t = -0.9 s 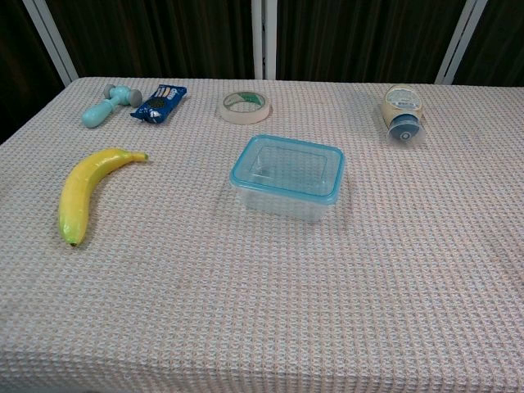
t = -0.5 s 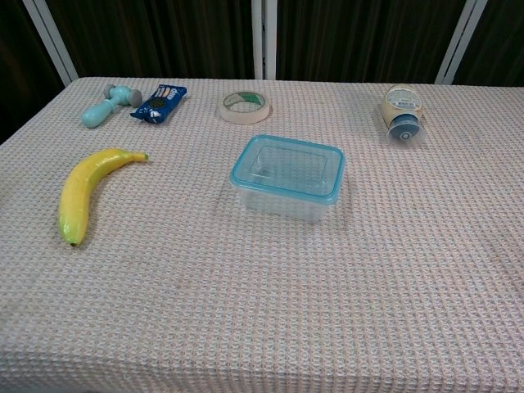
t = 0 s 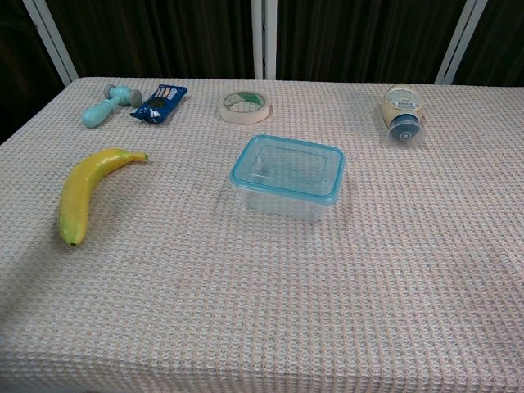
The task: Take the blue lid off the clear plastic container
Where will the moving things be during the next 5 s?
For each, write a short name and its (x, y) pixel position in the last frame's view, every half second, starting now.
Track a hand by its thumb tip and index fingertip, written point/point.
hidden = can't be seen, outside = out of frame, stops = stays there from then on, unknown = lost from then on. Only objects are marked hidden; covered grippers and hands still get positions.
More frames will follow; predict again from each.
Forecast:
left robot hand: outside (211, 174)/(276, 97) (244, 191)/(296, 126) (247, 195)/(296, 134) (253, 197)/(293, 140) (252, 199)/(290, 141) (253, 200)/(291, 142) (255, 201)/(292, 143) (255, 201)/(292, 143) (251, 202)/(289, 144) (251, 204)/(288, 145)
right robot hand: outside outside outside outside (468, 201)/(430, 133) (383, 205)/(347, 150) (348, 205)/(314, 157) (338, 204)/(305, 160) (332, 202)/(300, 158) (327, 196)/(296, 153) (325, 190)/(295, 146)

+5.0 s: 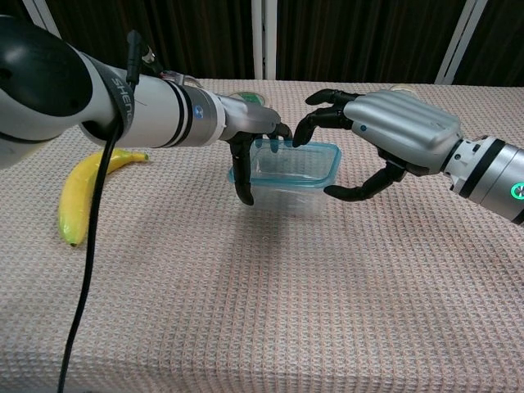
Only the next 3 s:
blue lid: (287, 162) (284, 161) (288, 161) (297, 147) (307, 123) (349, 116) (404, 127)
clear plastic container: (286, 176) (285, 177) (288, 183) (291, 183) (291, 186) stops
left robot hand: (251, 204)/(288, 145) (250, 205)/(288, 145) (250, 204)/(292, 143) (237, 180)/(281, 116) (180, 150)/(218, 88) (111, 118)/(143, 50) (59, 97)/(85, 20)
right robot hand: (325, 190)/(295, 146) (322, 184)/(302, 150) (316, 177)/(306, 153) (312, 158)/(319, 149) (325, 127)/(332, 118) (366, 114)/(374, 106) (417, 123)/(424, 116)

